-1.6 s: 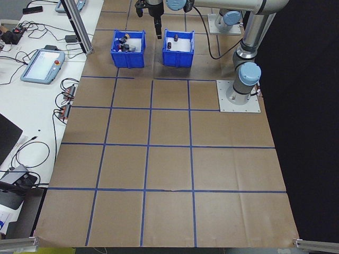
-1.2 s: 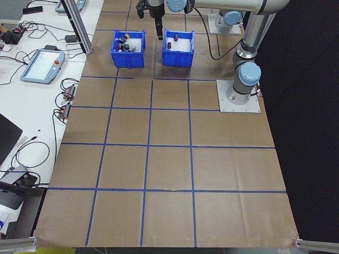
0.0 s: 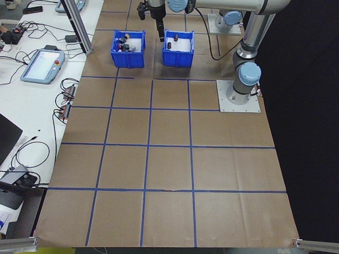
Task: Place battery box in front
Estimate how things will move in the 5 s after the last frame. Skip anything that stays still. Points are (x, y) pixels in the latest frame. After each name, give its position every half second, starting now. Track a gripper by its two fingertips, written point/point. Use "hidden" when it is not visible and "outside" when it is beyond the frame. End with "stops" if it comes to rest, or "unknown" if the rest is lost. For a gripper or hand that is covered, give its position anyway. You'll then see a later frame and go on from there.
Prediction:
blue bin with push buttons: (128, 49) (128, 49) (128, 49) (128, 49) (128, 49) (128, 49) (128, 49) (128, 48) (128, 48) (128, 48) (127, 42)
robot's left gripper: (162, 41)/(161, 32) (167, 40)/(162, 31) (183, 42)/(173, 36) (195, 36)/(181, 34) (199, 41)/(186, 40) (200, 42)/(187, 42) (198, 44)/(186, 45) (196, 47)/(186, 47) (196, 48)/(186, 48) (194, 48)/(189, 48) (193, 42)/(193, 42)
robot's right gripper: outside outside outside (145, 10)/(137, 4) (148, 20)/(137, 16) (146, 32)/(133, 29) (145, 39)/(133, 37) (148, 46)/(136, 45) (147, 48)/(142, 47) (143, 46)/(143, 46) (141, 42)/(141, 42)

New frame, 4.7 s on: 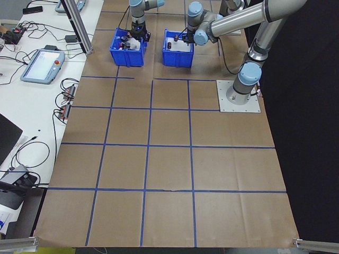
blue bin with push buttons: (128, 48) (126, 39) (123, 30) (122, 21) (129, 13) (136, 6) (143, 0) (152, 1) (160, 3) hidden hidden
blue bin with batteries: (178, 48) (177, 49) (175, 49) (173, 50) (164, 50) (154, 50) (145, 50) (138, 47) (131, 45) (131, 46) (130, 47)
robot's left gripper: (192, 46)/(191, 46) (193, 42)/(193, 42) (192, 41)/(192, 41) (187, 42)/(187, 42) (177, 41)/(177, 41) (171, 43)/(171, 43) (160, 43)/(160, 43) (149, 37)/(149, 37) (147, 38)/(146, 38) (152, 40)/(140, 37) (152, 35)/(139, 33)
robot's right gripper: (143, 45)/(142, 45) (141, 40)/(140, 40) (138, 30)/(138, 30) (136, 19)/(136, 19) (136, 9)/(136, 9) outside outside outside stops

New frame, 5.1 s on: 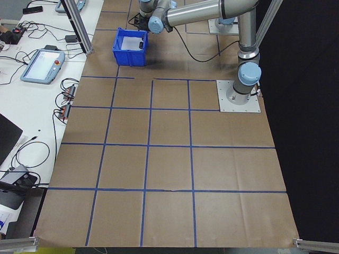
blue bin with push buttons: hidden hidden hidden (170, 15) (173, 23) (177, 30) (178, 37) (178, 42) stops
robot's left gripper: (153, 33)/(140, 30) (159, 32)/(147, 25) (161, 39)/(156, 28) (160, 46)/(161, 36) (161, 48)/(162, 39) (161, 47)/(162, 37) stops
robot's right gripper: outside outside (176, 1)/(176, 1) (181, 8)/(180, 8) (185, 18)/(185, 18) (189, 26)/(188, 26) (190, 35)/(190, 35) (195, 37)/(186, 37) (197, 37)/(184, 36) (193, 32)/(180, 30) (185, 18)/(173, 14)

